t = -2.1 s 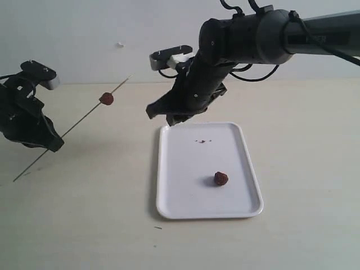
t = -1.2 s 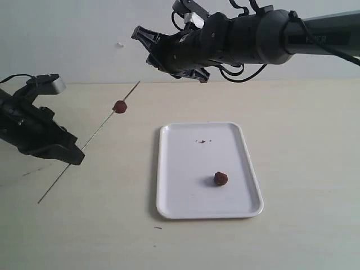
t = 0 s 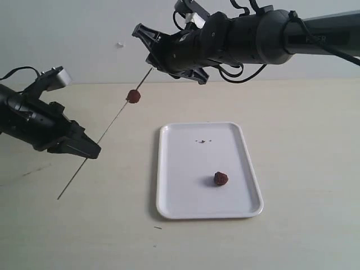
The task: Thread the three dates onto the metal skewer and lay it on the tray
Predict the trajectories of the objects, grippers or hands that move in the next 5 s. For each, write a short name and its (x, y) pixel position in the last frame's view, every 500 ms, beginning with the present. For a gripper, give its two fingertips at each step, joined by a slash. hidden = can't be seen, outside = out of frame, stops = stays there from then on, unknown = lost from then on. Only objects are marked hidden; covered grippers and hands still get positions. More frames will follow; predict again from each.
thin metal skewer: (105, 134) (110, 130) (112, 127) (119, 116) (127, 108) (132, 108) (131, 111) (130, 115) (128, 116) (116, 113) (106, 110)
dark red date: (133, 96) (136, 93) (138, 91) (145, 81) (152, 75) (156, 75) (157, 78) (158, 84) (156, 87) (142, 83) (130, 81)
dark red date: hidden hidden hidden hidden hidden hidden hidden hidden (172, 66) (158, 63) (145, 60)
robot's left gripper: (98, 153)/(99, 153) (102, 151)/(103, 151) (105, 147)/(105, 147) (108, 137)/(109, 137) (126, 127)/(127, 127) (124, 125)/(125, 125) (123, 128)/(124, 129) (119, 135)/(120, 136) (117, 137)/(118, 137) (112, 134)/(113, 134) (98, 129)/(99, 129)
robot's right gripper: (148, 58)/(160, 66) (148, 60)/(160, 68) (147, 61)/(159, 70) (147, 62)/(159, 71) (146, 64)/(158, 73) (144, 63)/(160, 73) (138, 51)/(168, 70) (142, 50)/(173, 68) (154, 39)/(185, 57) (199, 51)/(234, 48) (212, 158)/(238, 143)

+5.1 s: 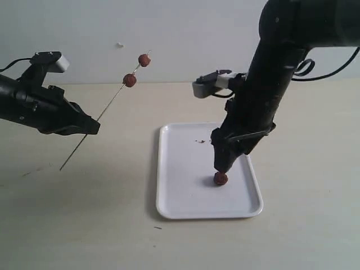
thin metal skewer: (105, 110) (106, 109) (105, 108) (105, 107) (105, 107) (105, 107) (106, 108) (109, 116) (119, 127) (135, 128) (151, 129)
dark red date: (129, 80) (129, 79) (128, 77) (128, 76) (128, 76) (128, 76) (129, 77) (135, 86) (149, 99) (166, 100) (182, 102)
dark red date: (144, 60) (144, 59) (142, 57) (142, 56) (142, 56) (142, 56) (143, 57) (152, 66) (169, 79) (187, 80) (206, 81)
dark red date: (220, 179) (220, 179) (220, 179) (220, 179) (221, 179) (223, 179) (221, 174) (217, 168) hidden hidden (230, 65)
robot's left gripper: (98, 129)/(99, 129) (98, 128)/(99, 128) (98, 126)/(99, 126) (98, 126)/(99, 126) (99, 125)/(99, 126) (99, 125)/(99, 126) (99, 125)/(99, 126) (104, 134)/(105, 135) (103, 148)/(104, 149) (125, 159)/(126, 160) (138, 153)/(139, 154)
robot's right gripper: (217, 170)/(241, 152) (204, 167)/(238, 167) (204, 175)/(238, 178) (203, 176)/(238, 179) (205, 178)/(237, 181) (210, 179)/(237, 182) (215, 179)/(230, 180) (210, 147)/(224, 149) (239, 90)/(252, 96) (226, 63)/(236, 73) (225, 62)/(235, 72)

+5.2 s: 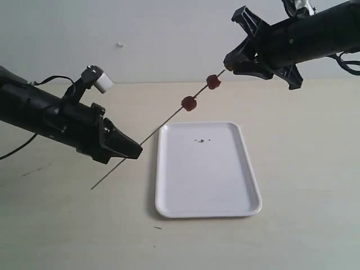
thin metal skewer: (158, 129) (158, 128) (159, 128) (161, 125) (162, 122) (164, 117) (166, 115) (177, 136) (184, 138) (186, 149) (192, 155)
dark red date: (189, 103) (188, 102) (188, 102) (192, 98) (192, 93) (194, 88) (192, 81) (195, 102) (194, 109) (191, 121) (195, 128)
dark red date: (213, 82) (213, 80) (213, 80) (216, 76) (210, 74) (205, 76) (200, 71) (199, 92) (196, 101) (192, 113) (196, 121)
dark red date: (230, 65) (226, 66) (223, 67) (223, 67) hidden hidden (206, 60) (203, 85) (198, 95) (193, 108) (197, 114)
robot's left gripper: (140, 153)/(140, 153) (140, 151)/(140, 152) (141, 151)/(141, 152) (144, 148)/(144, 148) (148, 145)/(148, 146) (151, 138)/(151, 139) (151, 137)/(151, 138) (187, 169)/(187, 168) (192, 144)/(193, 144) (193, 162)/(194, 161) (190, 173)/(193, 172)
robot's right gripper: (224, 59)/(234, 70) (220, 60)/(230, 70) (217, 61)/(227, 72) (217, 61)/(227, 72) (204, 61)/(214, 71) (200, 63)/(211, 73) (213, 33)/(251, 46) (287, 5)/(290, 5) (288, 78)/(288, 78) (295, 75)/(295, 75) (295, 75)/(295, 75)

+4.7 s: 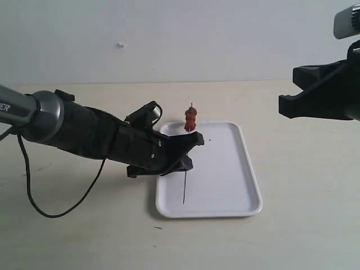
thin metal skewer: (187, 153) (195, 156) (201, 152) (201, 157) (200, 163) stops
dark red date: (190, 126) (199, 129) (202, 129) (202, 130) (201, 133) stops
dark red date: (190, 118) (199, 123) (202, 124) (202, 125) (200, 128) stops
dark red date: (191, 113) (200, 115) (203, 116) (203, 116) (200, 116) stops
robot's left gripper: (191, 166)/(192, 165) (188, 173)/(201, 168) (194, 167)/(210, 160) (191, 169)/(210, 162) (181, 164)/(211, 158) (162, 112)/(163, 112) (30, 79)/(31, 80) outside outside outside outside
robot's right gripper: (295, 75)/(295, 75) (295, 75)/(295, 75) (310, 65)/(311, 65) (313, 63)/(313, 63) (319, 63)/(320, 63) outside outside outside stops

